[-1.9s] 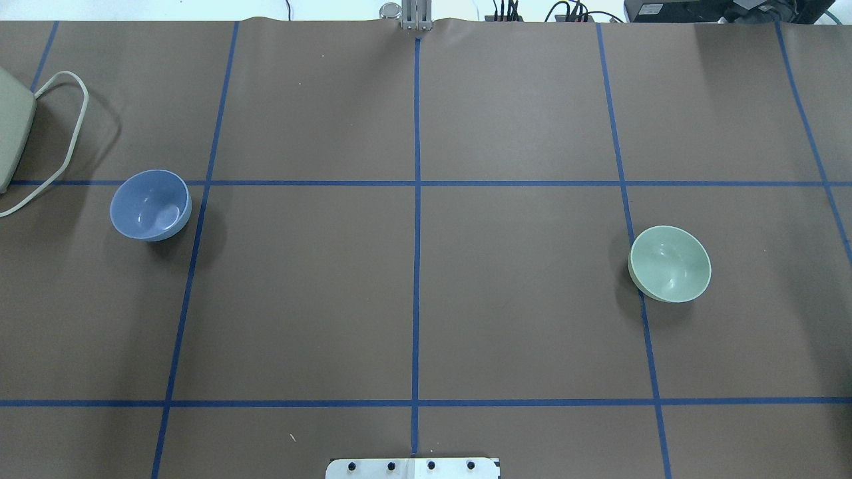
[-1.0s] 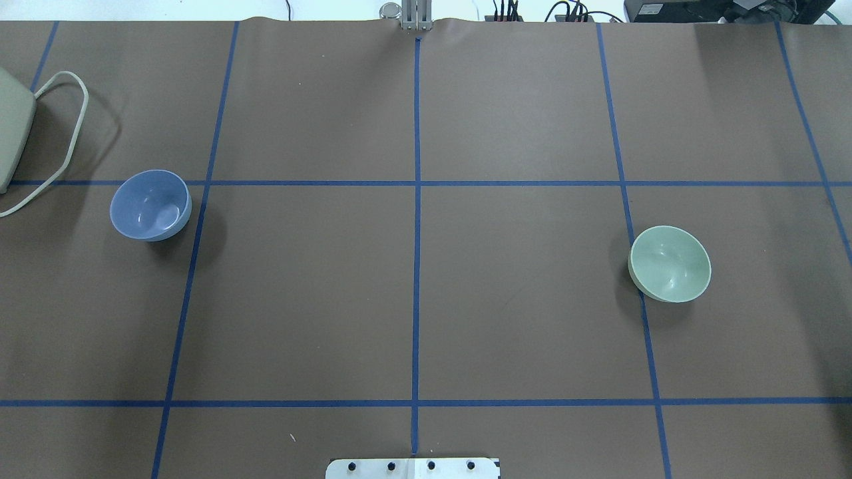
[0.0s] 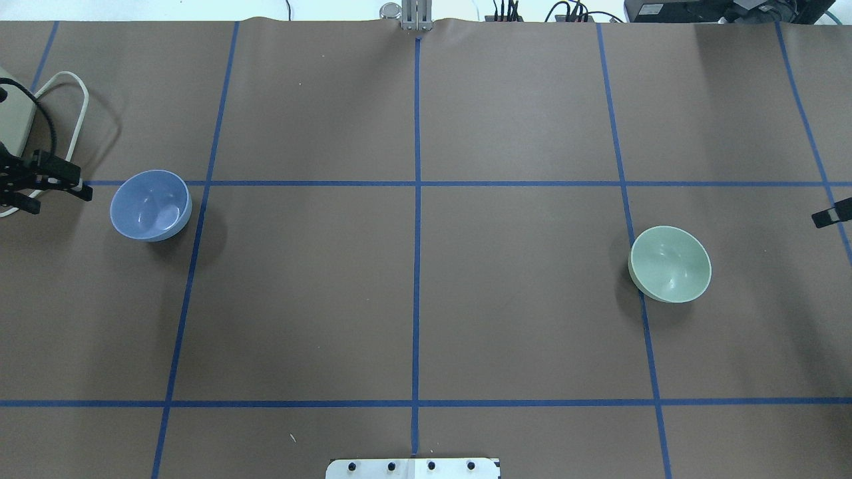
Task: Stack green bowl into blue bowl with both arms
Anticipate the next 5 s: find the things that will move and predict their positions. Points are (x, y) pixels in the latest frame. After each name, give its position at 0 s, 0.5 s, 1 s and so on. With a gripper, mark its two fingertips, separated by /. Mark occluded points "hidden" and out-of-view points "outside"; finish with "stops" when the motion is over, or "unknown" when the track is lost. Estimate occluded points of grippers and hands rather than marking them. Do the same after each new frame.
blue bowl: (150, 205) (150, 205) (150, 205) (150, 205) (150, 205) (150, 205) (150, 205) (153, 206) (158, 206) (163, 201) (167, 199)
robot's left gripper: (37, 208)/(86, 197) (59, 201)/(107, 191) (64, 202)/(109, 194) (80, 210)/(121, 204) (93, 214)/(130, 208) (106, 214)/(133, 210) (108, 215)/(133, 211) (113, 215)/(130, 212) (123, 213)/(125, 213) (130, 208)/(132, 208) (132, 207)/(134, 207)
robot's right gripper: (818, 221)/outside (723, 213)/(764, 204) (681, 221)/(722, 209) (670, 232)/(707, 219) (659, 240)/(696, 227) (658, 241)/(695, 228) (657, 246)/(694, 232) (653, 257)/(690, 241) (657, 260)/(690, 244) (663, 261)/(684, 250) (671, 261)/(684, 255)

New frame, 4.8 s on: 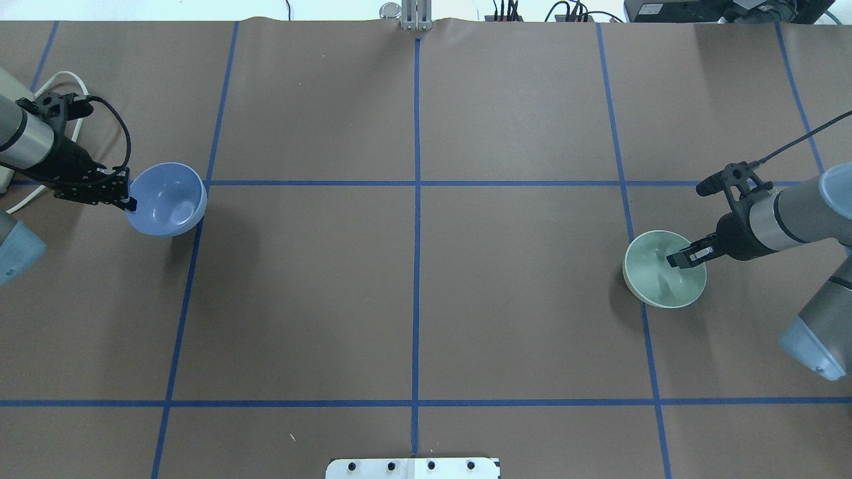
blue bowl: (166, 200) (168, 198) (170, 196) (184, 182) (243, 170) (312, 180) (353, 198) (387, 219) (407, 234) (411, 240) (411, 242)
green bowl: (664, 269) (662, 269) (660, 270) (660, 264) (651, 240) (622, 209) (572, 196) (517, 187) (483, 184) (466, 185) (448, 185)
robot's left gripper: (132, 207)/(134, 207) (133, 207)/(135, 206) (134, 206)/(135, 205) (147, 195)/(149, 194) (208, 185)/(210, 184) (281, 196)/(283, 195) (329, 218)/(331, 217) (356, 241)/(358, 240) (372, 252)/(374, 251) (376, 256)/(380, 254) (359, 252)/(391, 239)
robot's right gripper: (668, 263)/(687, 253) (674, 261)/(681, 257) (675, 260)/(679, 258) (679, 254)/(681, 253) (671, 232)/(673, 231) (645, 204)/(647, 203) (597, 177)/(600, 177) (546, 183)/(549, 183) (516, 185)/(519, 185) (499, 188)/(502, 188) (483, 187)/(486, 187)

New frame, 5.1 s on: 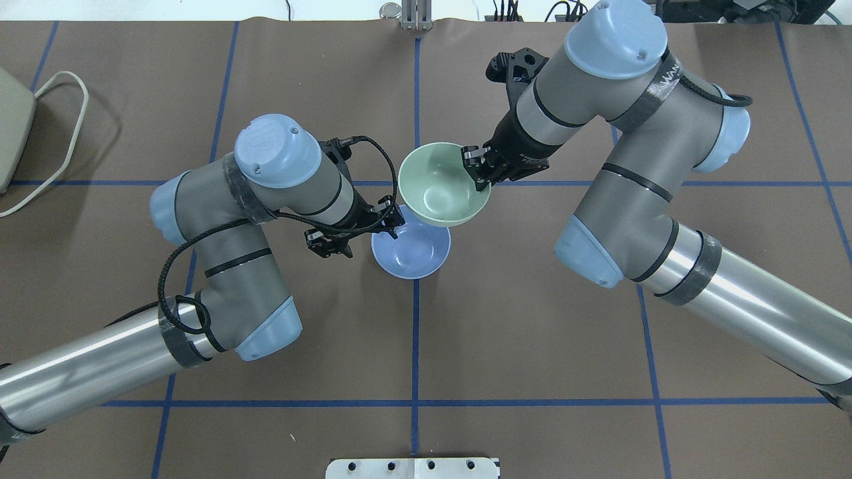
green bowl: (445, 185) (435, 194) (423, 206) (416, 223) (411, 228) (408, 230) (410, 236) stops
robot's left gripper: (353, 251)/(391, 236) (317, 234)/(365, 217) (298, 225)/(346, 211) (297, 224)/(345, 210) (296, 224)/(344, 210) (292, 227)/(340, 213) (292, 227)/(340, 213) (291, 227)/(339, 213) (281, 220)/(329, 207) (203, 208)/(251, 201) (94, 199)/(143, 200)
robot's right gripper: (479, 187)/(483, 187) (470, 195)/(473, 195) (457, 208)/(460, 208) (451, 223)/(454, 223) (448, 226)/(451, 225) (442, 225)/(446, 224) (440, 226)/(445, 225) (428, 225)/(460, 219) (458, 201)/(506, 195) (534, 165)/(583, 161) (625, 170)/(676, 167)

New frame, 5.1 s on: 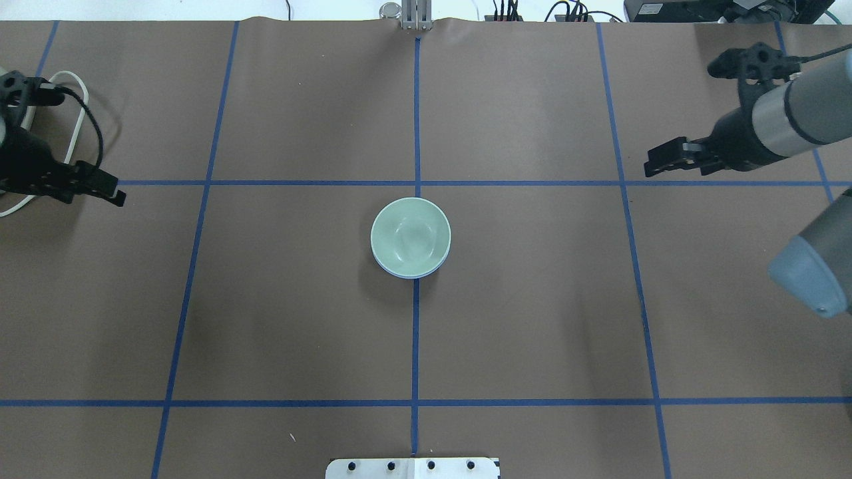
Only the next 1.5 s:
robot's left gripper: (74, 198)/(122, 201) outside/(2, 217) outside outside
robot's right gripper: (646, 172)/(698, 170) (774, 196)/(829, 191) (846, 214)/outside outside

